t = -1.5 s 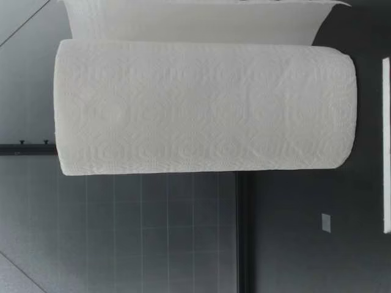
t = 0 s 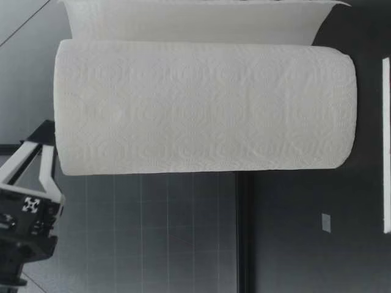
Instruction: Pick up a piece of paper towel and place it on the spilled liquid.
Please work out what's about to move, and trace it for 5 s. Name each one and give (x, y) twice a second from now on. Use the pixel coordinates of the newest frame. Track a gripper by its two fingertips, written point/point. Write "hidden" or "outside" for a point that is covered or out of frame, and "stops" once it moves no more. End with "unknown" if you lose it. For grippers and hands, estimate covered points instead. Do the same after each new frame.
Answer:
white paper towel sheet: (199, 23) (199, 23) (198, 23) (197, 21) (197, 20) (198, 19) (209, 16) (263, 10) (334, 7) (332, 7) (291, 6)
left gripper: (48, 120)/(54, 122) (53, 120)/(59, 122) (56, 120)/(61, 123) (56, 120)/(61, 123) (56, 119)/(61, 123) (56, 119)/(62, 122) (56, 120)/(62, 123) (56, 123)/(62, 126) (56, 126)/(62, 129) (55, 128)/(61, 131) (31, 128)/(35, 129)
right gripper: outside outside (131, 19)/(154, 5) (129, 37)/(156, 17) (129, 51)/(156, 30) (138, 48)/(149, 41) (146, 34)/(151, 32) outside outside outside outside

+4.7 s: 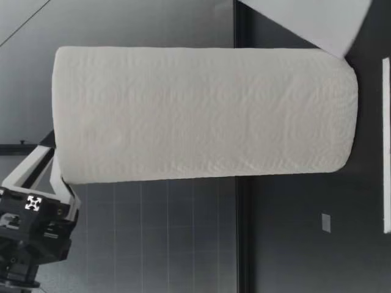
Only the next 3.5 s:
white paper towel sheet: (312, 7) (276, 5) (260, 13) (256, 22) (257, 28) (265, 30) (273, 31) (275, 32)
left gripper: (54, 129)/(60, 131) (10, 131)/(13, 133) (0, 139)/(2, 140) (0, 146)/(1, 147) (0, 149)/(0, 150) (0, 150)/(0, 151) (0, 155)/(0, 156) (0, 175)/(0, 176)
right gripper: outside outside (242, 29)/(246, 26) (247, 43)/(251, 40) (246, 57)/(250, 54) (239, 61)/(255, 45) (218, 56)/(242, 31) outside

